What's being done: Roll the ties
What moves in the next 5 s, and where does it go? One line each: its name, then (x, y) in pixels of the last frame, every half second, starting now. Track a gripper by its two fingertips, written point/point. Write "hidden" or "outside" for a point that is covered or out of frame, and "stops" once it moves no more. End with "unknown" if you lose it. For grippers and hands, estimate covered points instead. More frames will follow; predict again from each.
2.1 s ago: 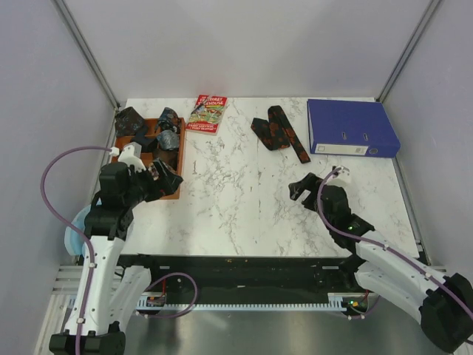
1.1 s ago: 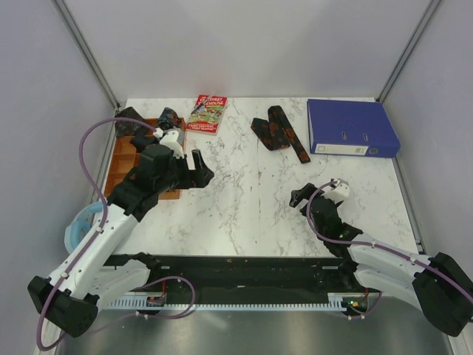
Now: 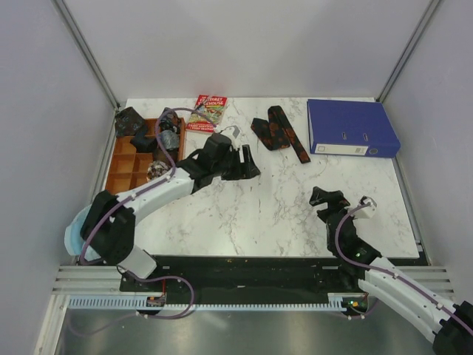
dark tie with orange flowers: (279, 133) (279, 133) (279, 133) (279, 133) (279, 133) (279, 133) (279, 133) (278, 138) (272, 156) (267, 171) (267, 171)
robot's left gripper: (243, 173)/(259, 172) (277, 170)/(287, 167) (293, 167)/(299, 163) (296, 163)/(302, 160) (300, 158)/(305, 155) (299, 163)/(304, 160) (301, 162)/(303, 160) (295, 169)/(295, 169) (257, 200)/(257, 200) (210, 226)/(227, 221) (200, 232)/(211, 226)
robot's right gripper: (315, 188)/(328, 202) (326, 185)/(338, 201) (327, 184)/(339, 200) (327, 184)/(339, 200) (327, 184)/(339, 200) (327, 184)/(338, 200) (327, 184)/(338, 200) (327, 183)/(339, 200) (313, 192)/(327, 206) (281, 204)/(296, 215) (265, 200)/(277, 206)

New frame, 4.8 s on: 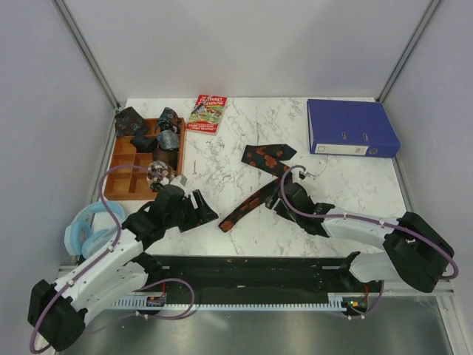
dark tie with orange flowers: (267, 171) (267, 171) (267, 171) (267, 171) (267, 171) (266, 170) (263, 168) (258, 169) (251, 174) (240, 174) (235, 173)
robot's left gripper: (201, 222)/(216, 216) (204, 237)/(215, 231) (211, 233)/(218, 229) (216, 228)/(222, 224) (218, 225)/(223, 222) (221, 221)/(221, 221) (216, 198)/(216, 198) (207, 203)/(207, 203) (198, 208)/(198, 208) (183, 212)/(183, 212) (167, 209)/(167, 209)
robot's right gripper: (267, 200)/(281, 208) (263, 200)/(272, 204) (261, 198)/(271, 201) (260, 197)/(269, 200) (258, 195)/(267, 198) (256, 195)/(266, 198) (264, 178)/(283, 185) (268, 170)/(289, 180) (256, 169)/(276, 177) (255, 163)/(266, 167) (250, 159)/(258, 161)

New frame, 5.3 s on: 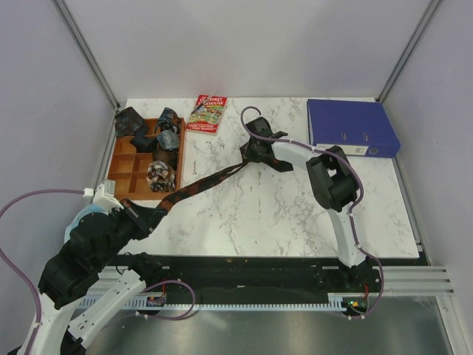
dark tie with orange flowers: (232, 172) (250, 197) (255, 203) (242, 192) (227, 189) (223, 190) (222, 191) (222, 191) (223, 191) (225, 193) (251, 202)
robot's left gripper: (165, 209)/(165, 209) (169, 206)/(169, 206) (183, 221)/(183, 221) (174, 221)/(174, 221) (165, 225)/(165, 225) (156, 228)/(156, 228) (156, 230)/(156, 230) (155, 230)/(155, 230) (155, 231)/(155, 231) (153, 231)/(153, 231) (178, 212)/(178, 212)
robot's right gripper: (249, 159)/(249, 159) (298, 197)/(298, 197) (298, 188)/(308, 183) (282, 170)/(302, 172) (281, 153)/(298, 164) (278, 142)/(296, 154) (270, 155)/(288, 167) (274, 145)/(290, 160) (273, 146)/(287, 157) (285, 164)/(285, 164) (329, 181)/(329, 181)

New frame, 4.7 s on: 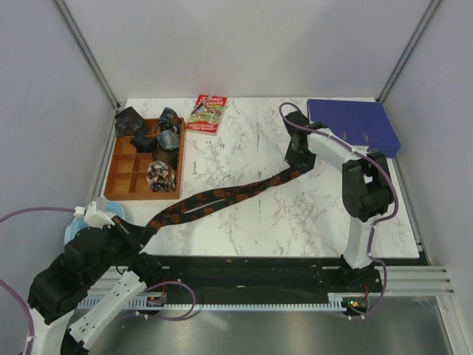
dark tie with orange flowers: (228, 195) (265, 206) (272, 206) (271, 202) (271, 202) (271, 202) (274, 200) (282, 196) (276, 197) (270, 197) (271, 198)
robot's left gripper: (155, 228)/(155, 228) (183, 208)/(183, 208) (182, 215)/(182, 215) (183, 210)/(183, 210) (183, 210)/(183, 210) (184, 210)/(184, 210) (183, 210)/(183, 210) (182, 209)/(182, 209) (182, 205)/(182, 205) (175, 199)/(175, 199) (177, 199)/(177, 199)
robot's right gripper: (294, 166)/(294, 166) (331, 185)/(334, 185) (321, 165)/(339, 171) (319, 189)/(327, 196) (317, 183)/(325, 192) (317, 187)/(321, 191) (320, 187)/(320, 187) (338, 170)/(338, 170) (337, 182)/(337, 182) (320, 182)/(336, 195) (275, 188)/(278, 190)

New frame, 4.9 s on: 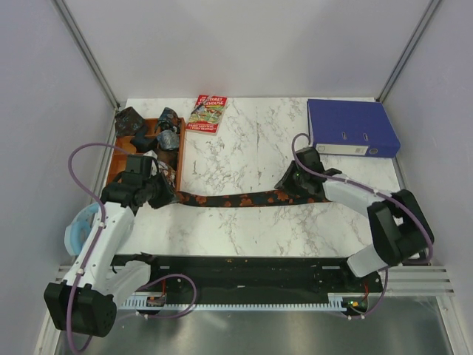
dark tie with orange flowers: (270, 197) (277, 199) (297, 203) (297, 204) (290, 201) (289, 200) (287, 200) (287, 199) (292, 199) stops
robot's left gripper: (177, 199)/(177, 199) (186, 206)/(186, 206) (204, 214)/(204, 214) (202, 210)/(202, 210) (190, 209)/(190, 209) (188, 200)/(188, 200) (188, 200)/(188, 200) (188, 193)/(188, 193) (201, 192)/(201, 192) (216, 195)/(216, 195) (221, 196)/(221, 196)
robot's right gripper: (277, 186)/(280, 189) (286, 190)/(290, 193) (318, 195)/(322, 198) (292, 176)/(305, 181) (244, 195)/(251, 197) (211, 194)/(211, 194) (204, 198)/(204, 198) (209, 194)/(209, 194) (209, 196)/(209, 196) (239, 183)/(239, 183) (255, 190)/(255, 190)

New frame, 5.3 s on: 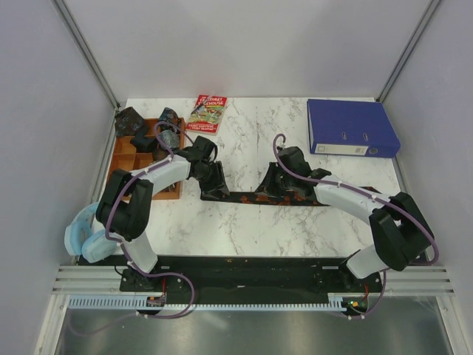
dark tie with orange flowers: (294, 198) (294, 198) (294, 198) (294, 198) (294, 198) (296, 198) (296, 197) (294, 198) (286, 200) (282, 201) (282, 201)
robot's left gripper: (220, 197)/(229, 193) (221, 190)/(233, 185) (193, 185)/(200, 181) (190, 193)/(198, 188) (197, 193)/(205, 188) (204, 195)/(211, 192) (209, 198)/(210, 198) (206, 192)/(207, 192) (198, 196)/(199, 196) (197, 194)/(198, 193) (209, 195)/(210, 195)
robot's right gripper: (257, 192)/(257, 192) (252, 192)/(252, 192) (225, 188)/(225, 188) (221, 191)/(221, 191) (224, 191)/(224, 191) (226, 192)/(226, 192) (226, 194)/(226, 194) (225, 188)/(225, 188) (215, 199)/(215, 199) (209, 202)/(209, 202) (210, 201)/(210, 201)

